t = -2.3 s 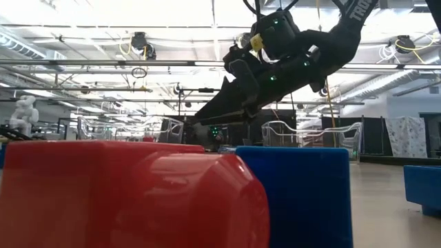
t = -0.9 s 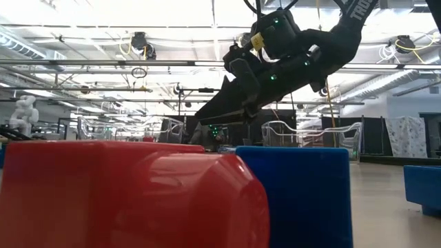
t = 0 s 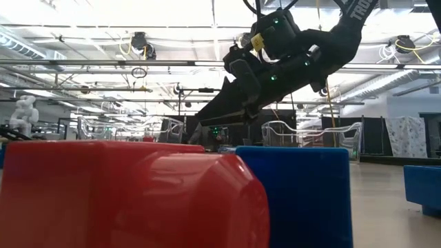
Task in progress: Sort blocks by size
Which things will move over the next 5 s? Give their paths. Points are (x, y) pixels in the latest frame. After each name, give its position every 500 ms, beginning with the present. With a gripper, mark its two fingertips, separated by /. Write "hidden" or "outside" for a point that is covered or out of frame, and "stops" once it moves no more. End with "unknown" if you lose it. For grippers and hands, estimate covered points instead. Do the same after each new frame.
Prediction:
blue block: hidden hidden hidden hidden (56, 111) (112, 116) (128, 114) hidden hidden hidden hidden
robot's left gripper: outside outside outside outside (55, 114)/(55, 118) (106, 116)/(114, 120) (122, 114)/(133, 118) (116, 124)/(130, 131) (99, 101)/(111, 107) (62, 108)/(67, 112) (45, 123)/(45, 123)
robot's right gripper: (197, 116)/(202, 123) (197, 116)/(202, 123) (197, 116)/(202, 123) (197, 117)/(202, 123) (197, 118)/(202, 124) (197, 118)/(202, 124) (201, 124)/(207, 128) (204, 129)/(210, 132) stops

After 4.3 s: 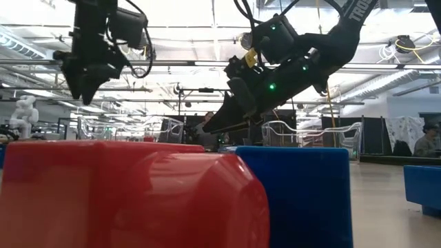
robot's left gripper: (74, 99)/(84, 105) (42, 118)/(43, 120) (36, 134)/(36, 134) (24, 145)/(24, 146) (35, 149)/(35, 149) (43, 122)/(43, 122) (7, 135)/(7, 135) outside (19, 149)/(19, 149) (83, 145)/(84, 145) (3, 124)/(3, 124)

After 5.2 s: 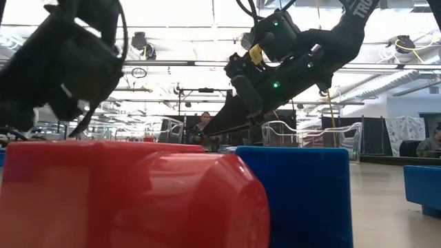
robot's left gripper: outside (4, 160)/(4, 160) (6, 141)/(6, 141) (12, 164)/(12, 164) (11, 132)/(11, 132) outside outside (73, 144)/(73, 144) (137, 96)/(137, 96) (163, 80)/(165, 81) (175, 106)/(175, 107)
robot's right gripper: (204, 131)/(210, 133) (203, 128)/(209, 131) (203, 129)/(209, 131) (203, 129)/(209, 131) (203, 129)/(209, 132) (204, 130)/(210, 132) (204, 130)/(210, 132) (204, 130)/(210, 132) (216, 139)/(224, 137) (258, 139)/(256, 133) (261, 145)/(259, 142)

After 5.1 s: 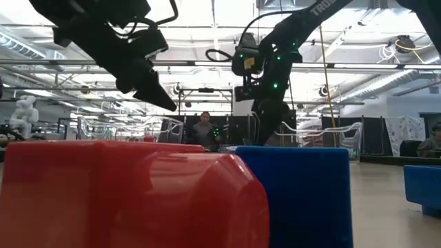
large red block: (134, 203) (134, 203) (134, 203) (134, 203) (132, 203) (127, 201) (123, 200) stops
large blue block: (294, 201) (294, 201) (294, 201) (294, 201) (297, 201) (265, 186) (207, 164) (204, 165) (202, 165) (186, 157) (164, 121)
orange block: hidden hidden hidden hidden hidden hidden (231, 175) (231, 175) (242, 175) (287, 174) (287, 174)
robot's left gripper: (176, 108)/(176, 109) (172, 83)/(165, 78) (184, 66)/(164, 53) (168, 79)/(144, 66) (166, 94)/(152, 83) (165, 94)/(152, 83) (145, 60)/(132, 42) (116, 79)/(84, 60) (117, 83)/(88, 66) (119, 84)/(91, 68) (108, 54)/(95, 42)
robot's right gripper: (259, 146)/(257, 143) (277, 132)/(276, 130) (310, 81)/(283, 99) (315, 75)/(250, 117) (337, 247)/(238, 187) (310, 220)/(260, 190) (229, 89)/(227, 91) (181, 74)/(188, 102) (174, 146)/(182, 156) (177, 181)/(180, 180) (157, 94)/(162, 98)

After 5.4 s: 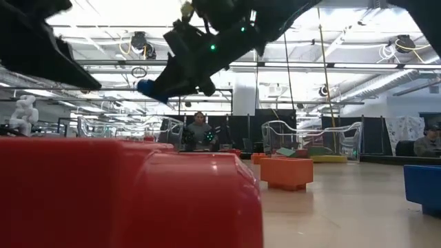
large red block: (123, 200) (123, 200) (123, 200) (123, 200) (123, 200) (123, 200) (123, 200) (123, 200) (122, 191) (120, 146) (118, 101)
large blue block: (153, 90) (158, 97) hidden hidden hidden hidden hidden hidden hidden hidden (156, 151)
robot's left gripper: (102, 88)/(97, 88) (106, 103)/(107, 105) (106, 104)/(107, 103) (97, 107)/(94, 103) (97, 102)/(93, 93) (100, 104)/(94, 91) (110, 107)/(102, 96) (123, 109)/(119, 101) (122, 110)/(118, 101) (128, 95)/(129, 83) (101, 62)/(96, 48)
robot's right gripper: (151, 92)/(157, 95) (157, 97)/(162, 100) (148, 102)/(158, 108) (146, 79)/(157, 87) (138, 62)/(149, 71) (132, 27)/(150, 46) outside/(159, 9) outside/(139, 58) outside/(138, 187) (94, 217)/(126, 203) (115, 106)/(125, 108)

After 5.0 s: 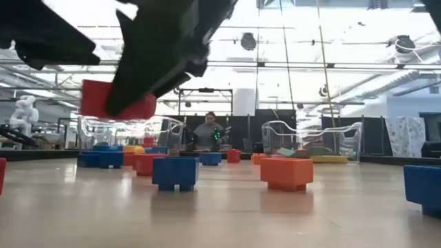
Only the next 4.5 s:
large red block: (118, 101) (158, 107) (163, 96) (167, 110) (166, 146) (168, 151) stops
small blue block: (210, 158) (210, 158) (210, 158) (210, 158) (210, 158) (210, 158) (210, 158) (220, 154) (234, 134) (254, 61)
robot's left gripper: (101, 62)/(96, 48) (94, 97)/(96, 98) (101, 111)/(107, 115) (115, 118)/(122, 123) (114, 125)/(121, 128) (115, 123)/(122, 127) (117, 121)/(123, 126) (118, 119)/(125, 124) (120, 120)/(127, 125) (128, 119)/(134, 124)
robot's right gripper: (115, 106)/(125, 108) (156, 109)/(159, 110) (160, 97)/(163, 98) (165, 102)/(169, 103) (184, 105)/(189, 108) (214, 125)/(209, 128) (213, 148)/(203, 146) (216, 165)/(207, 163) (242, 145)/(238, 146) (259, 65)/(255, 70)

